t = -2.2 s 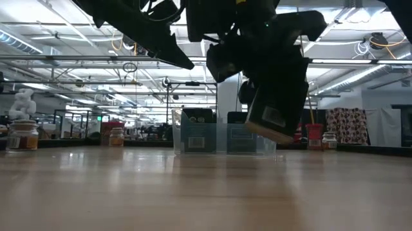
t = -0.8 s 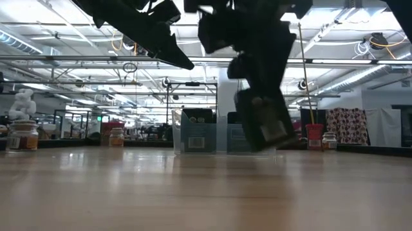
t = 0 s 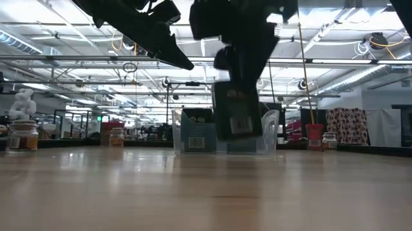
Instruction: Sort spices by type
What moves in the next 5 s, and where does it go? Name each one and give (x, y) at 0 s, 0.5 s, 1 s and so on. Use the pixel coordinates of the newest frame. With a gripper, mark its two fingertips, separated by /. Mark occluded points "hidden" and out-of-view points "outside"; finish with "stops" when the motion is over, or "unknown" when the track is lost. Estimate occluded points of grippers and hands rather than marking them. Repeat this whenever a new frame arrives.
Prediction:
dark green spice tin: (237, 110) (239, 132) stops
robot's left gripper: (193, 70)/(194, 69) (193, 70)/(194, 69) (193, 70)/(194, 68) (190, 66)/(191, 63) (189, 48)/(188, 38) (206, 49)/(207, 38) (211, 66)/(211, 55) (207, 75)/(206, 66) (212, 73)/(211, 62) (220, 68)/(219, 49) (236, 31)/(238, 6)
robot's right gripper: (247, 94)/(241, 99) (248, 106)/(240, 110) (252, 90)/(238, 99) (257, 24)/(245, 36) (297, 40)/(288, 53) (299, 48)/(290, 61) (293, 40)/(286, 55) stops

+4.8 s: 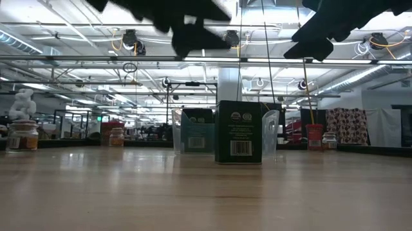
dark green spice tin: (239, 132) (239, 132) (239, 132) (239, 132) (238, 132) (238, 132) (238, 132) (238, 132) (239, 132) (239, 132) (241, 94)
robot's left gripper: (232, 44)/(231, 17) (240, 63)/(245, 45) (245, 67)/(252, 50) (243, 100)/(254, 97) (246, 92)/(257, 87) (239, 94)/(252, 92) (240, 114)/(253, 117) (239, 116)/(252, 119) (237, 119)/(246, 122) (239, 121)/(245, 122) (240, 84)/(245, 82)

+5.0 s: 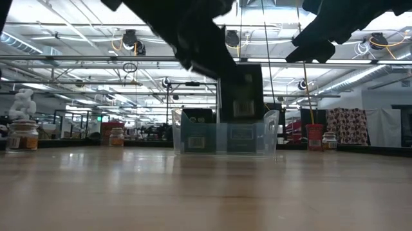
dark green spice tin: (241, 94) (238, 85) (244, 85) (244, 87) (245, 97) (245, 99) (246, 110) (245, 118) (244, 126) (243, 128) (240, 132)
robot's left gripper: (240, 84)/(245, 82) (238, 79)/(240, 77) (244, 79)/(245, 77) (244, 83)/(245, 81) (245, 90)/(246, 89) (246, 93)/(246, 92) (246, 102)/(247, 102) (245, 115)/(246, 115) (245, 117)/(246, 119) stops

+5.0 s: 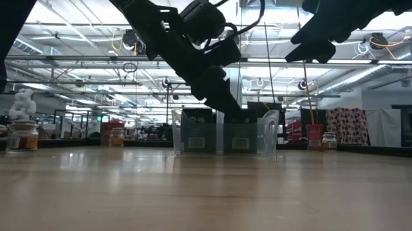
robot's left gripper: (244, 117)/(245, 119) (245, 109)/(246, 110) (231, 69)/(232, 67) (196, 57)/(194, 52) (169, 72)/(168, 69) (165, 64)/(166, 60) (169, 59)/(171, 54) (170, 59)/(171, 53) (169, 63)/(169, 55) (171, 57)/(169, 49) (171, 56)/(170, 48)
robot's right gripper: (291, 43)/(287, 58) (291, 43)/(287, 58) (292, 43)/(287, 59) (292, 44)/(287, 60) (292, 48)/(286, 62) (282, 47)/(280, 61) (272, 69)/(277, 76) (283, 76)/(293, 80) (293, 94)/(308, 96) (305, 114)/(321, 112) (303, 116)/(320, 115)

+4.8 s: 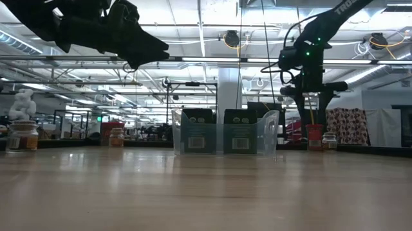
small red spice tin: (314, 137) (314, 137) (315, 137) (319, 137) (319, 137) (292, 114) (262, 95) (227, 97) (212, 109) (208, 117) (208, 119)
robot's right gripper: (303, 117)/(319, 115) (304, 116)/(321, 115) (306, 128)/(323, 127) (307, 133)/(325, 132) (308, 133)/(321, 132) (299, 121)/(311, 121) (257, 83)/(268, 86) (225, 90)/(234, 95) (205, 101)/(215, 106) (204, 110)/(216, 113) (202, 110)/(213, 114)

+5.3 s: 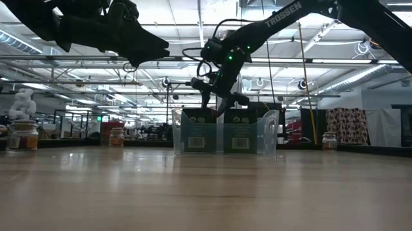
robot's right gripper: (203, 112)/(215, 116) (218, 119)/(230, 121) (227, 122)/(240, 123) (230, 122)/(242, 122) (228, 122)/(243, 122) (227, 121)/(242, 122) (212, 106)/(227, 108) (211, 109)/(221, 111) (217, 117)/(218, 117) (223, 122)/(223, 122) (227, 122)/(227, 122)

